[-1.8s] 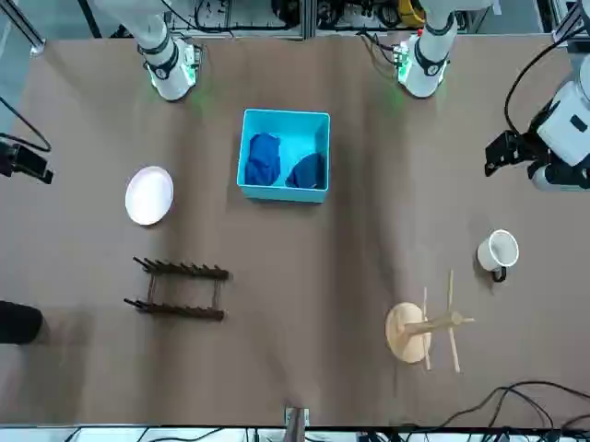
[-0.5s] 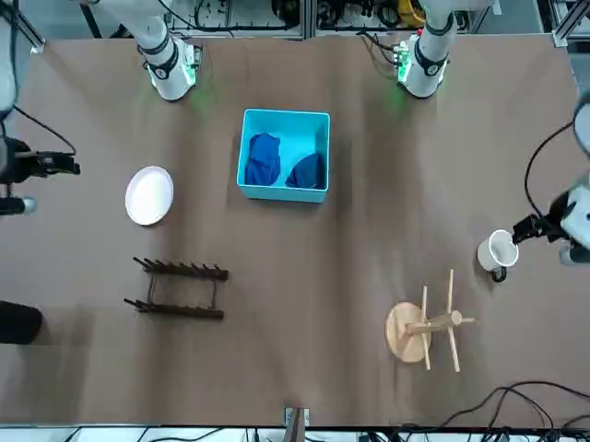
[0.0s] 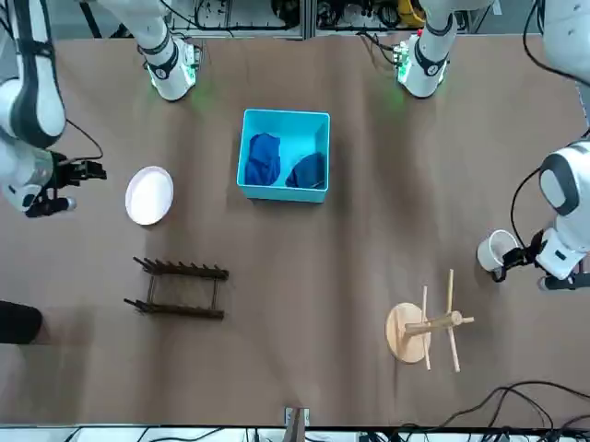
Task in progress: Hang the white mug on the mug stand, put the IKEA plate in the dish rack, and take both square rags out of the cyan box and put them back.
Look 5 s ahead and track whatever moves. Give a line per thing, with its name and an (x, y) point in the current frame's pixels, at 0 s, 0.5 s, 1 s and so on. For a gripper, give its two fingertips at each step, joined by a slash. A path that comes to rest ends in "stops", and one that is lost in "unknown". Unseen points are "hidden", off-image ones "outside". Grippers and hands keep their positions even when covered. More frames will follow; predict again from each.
white mug: (498, 252) (498, 252) (498, 252) (498, 255) (491, 272) (484, 289) (476, 299) (474, 302) (474, 303) (461, 302) (451, 310)
pale pink plate: (149, 195) (149, 195) (149, 195) (149, 195) (148, 203) (148, 210) (147, 211) (130, 194) (66, 164) (74, 183) (82, 209)
left gripper: (106, 179)/(104, 171) (116, 193)/(114, 182) (127, 212)/(126, 197) (131, 212)/(130, 203) (130, 213)/(130, 204) (130, 215)/(131, 205) (127, 213)/(129, 204) (105, 198)/(105, 189) (31, 158)/(32, 147) (57, 172)/(59, 163) (70, 190)/(73, 183)
right gripper: (501, 271)/(503, 258) (501, 257)/(501, 245) (502, 250)/(503, 240) (511, 253)/(511, 244) (507, 270)/(505, 260) (502, 288)/(500, 277) (492, 301)/(489, 290) (488, 305)/(485, 294) (489, 306)/(486, 295) (478, 305)/(475, 294) (470, 308)/(465, 298)

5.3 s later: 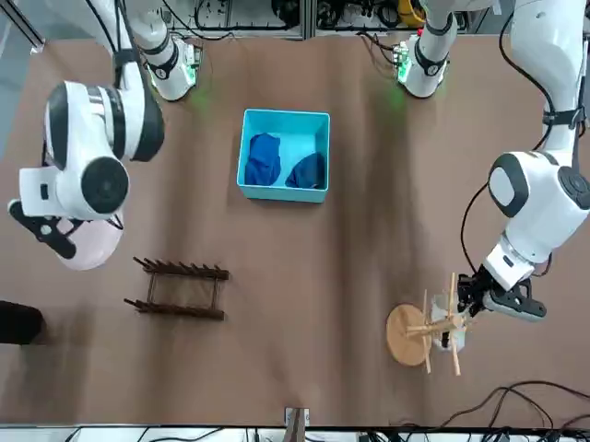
pale pink plate: (87, 230) (104, 247) (109, 243) (115, 245) (119, 256) (118, 262) (116, 267) (116, 272) (116, 276) (117, 280) (123, 281)
left gripper: (66, 204)/(70, 197) (81, 215)/(85, 208) (93, 225)/(96, 218) (98, 231)/(102, 224) (101, 241)/(104, 233) (97, 246)/(101, 239) (94, 251)/(99, 245) (94, 256)/(99, 250) (95, 261)/(99, 255) (96, 266)/(101, 259) (101, 267)/(108, 262)
right gripper: (467, 315)/(459, 306) (467, 290)/(470, 274) (474, 233)/(477, 218) (446, 189)/(448, 174) (397, 173)/(397, 159) (349, 165)/(356, 157) (310, 160)/(323, 156) (306, 167)/(320, 163) (302, 174)/(317, 170) (300, 179)/(314, 175) (303, 177)/(310, 174)

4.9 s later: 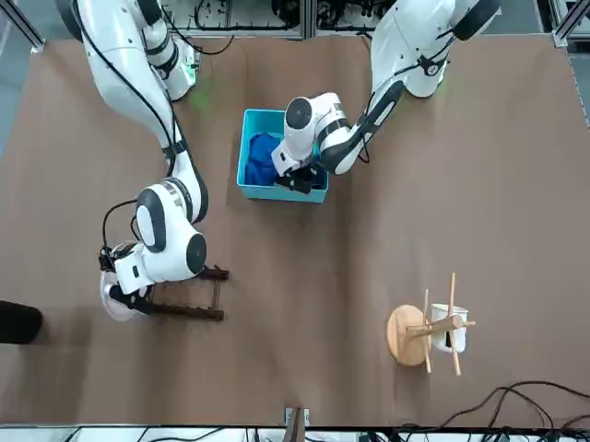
pale pink plate: (122, 281) (126, 284) (130, 282) (134, 281) stops
blue square rag: (307, 173) (305, 170) (339, 181) (373, 192) (412, 205) (428, 211) (433, 204) (452, 207) (485, 207) (508, 208) (468, 225)
left gripper: (102, 267)/(107, 261) (97, 268)/(113, 266) (104, 266)/(121, 265) (111, 264)/(129, 263) (136, 239)/(153, 239) (147, 212)/(159, 208) (129, 157)/(128, 144) (177, 143)/(175, 126) (220, 139)/(220, 120) (251, 131)/(253, 113) (265, 138)/(270, 124)
right gripper: (303, 178)/(311, 175) (301, 173)/(309, 170) (335, 181)/(343, 178) (369, 188)/(376, 186) (407, 205)/(414, 203) (420, 211)/(427, 208) (425, 210)/(431, 207) (452, 214)/(458, 211) (486, 215)/(492, 213) (510, 215)/(516, 213) (466, 232)/(472, 229)

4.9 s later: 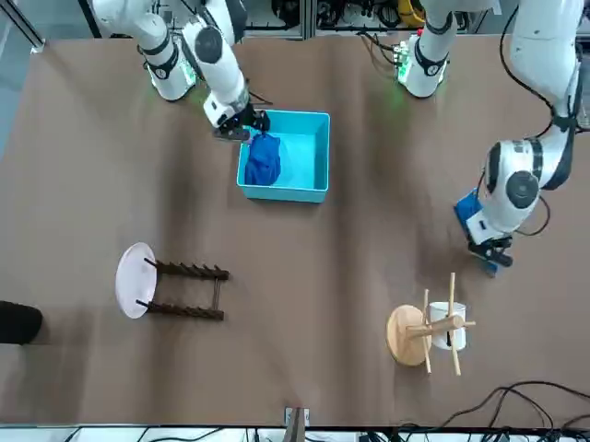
blue square rag: (477, 227) (435, 221) (408, 215) (418, 202) (464, 194) (504, 190) (508, 188) (455, 173) (403, 158) (355, 152) (323, 160)
blue square rag: (263, 160) (262, 162) (262, 162) (261, 163) (261, 164) (260, 164) (258, 163) (234, 167) (209, 171) (193, 189) (175, 200)
left gripper: (264, 135)/(268, 121) (269, 150)/(275, 135) (271, 155)/(278, 142) (273, 153)/(275, 145) (271, 151)/(274, 145) (267, 149)/(270, 143) (262, 145)/(265, 138) (235, 144)/(237, 137) (209, 144)/(210, 137) (188, 162)/(189, 156) (156, 185)/(157, 177)
right gripper: (474, 233)/(480, 230) (433, 229)/(439, 226) (406, 223)/(413, 220) (418, 214)/(425, 211) (468, 206)/(475, 203) (510, 195)/(515, 192) (512, 188)/(516, 182) (455, 169)/(461, 164) (399, 149)/(405, 146) (347, 143)/(353, 141) (315, 153)/(321, 150)

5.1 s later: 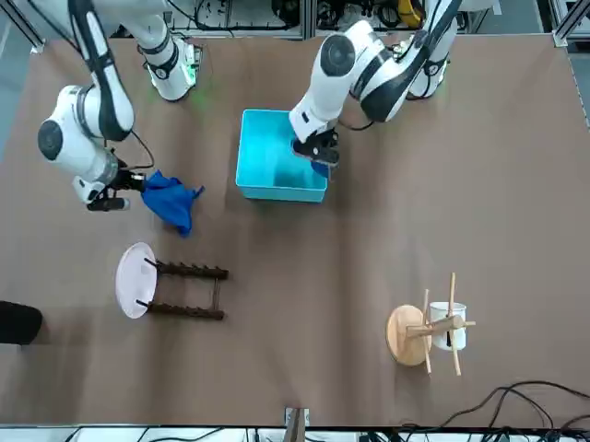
blue square rag: (318, 163) (309, 168) stops
blue square rag: (171, 201) (143, 202) (137, 203) (152, 197) (167, 192) (187, 176) (211, 154) (235, 132) (250, 130) (255, 146) (260, 156)
left gripper: (147, 188)/(148, 180) (121, 193)/(122, 186) (118, 195)/(119, 188) (135, 183)/(136, 176) (153, 171)/(153, 163) (177, 150)/(178, 143) (206, 124)/(209, 117) (235, 97)/(239, 91) (252, 94)/(257, 88) (258, 111)/(263, 106) (253, 120)/(265, 115)
right gripper: (311, 156)/(317, 153) (304, 163)/(313, 159) (299, 165)/(314, 157) (375, 172)/(384, 161) (452, 179)/(454, 165) (487, 182)/(486, 167) (493, 182)/(492, 167) (499, 182)/(499, 167) (488, 182)/(488, 166) (481, 185)/(480, 168) (484, 187)/(485, 171)

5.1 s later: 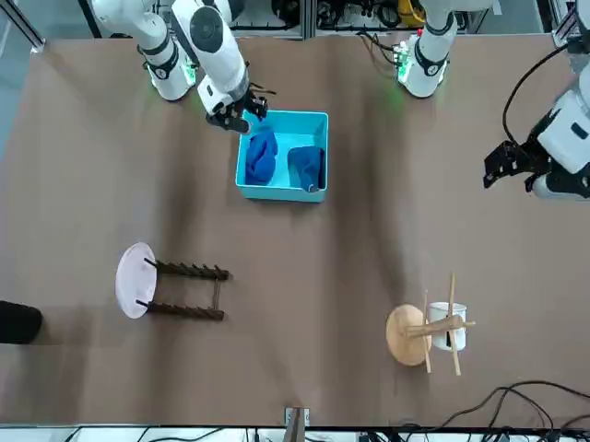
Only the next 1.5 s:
left gripper: (252, 121)/(265, 117) (202, 152)/(206, 138) (106, 162)/(111, 151) (48, 168)/(53, 159)

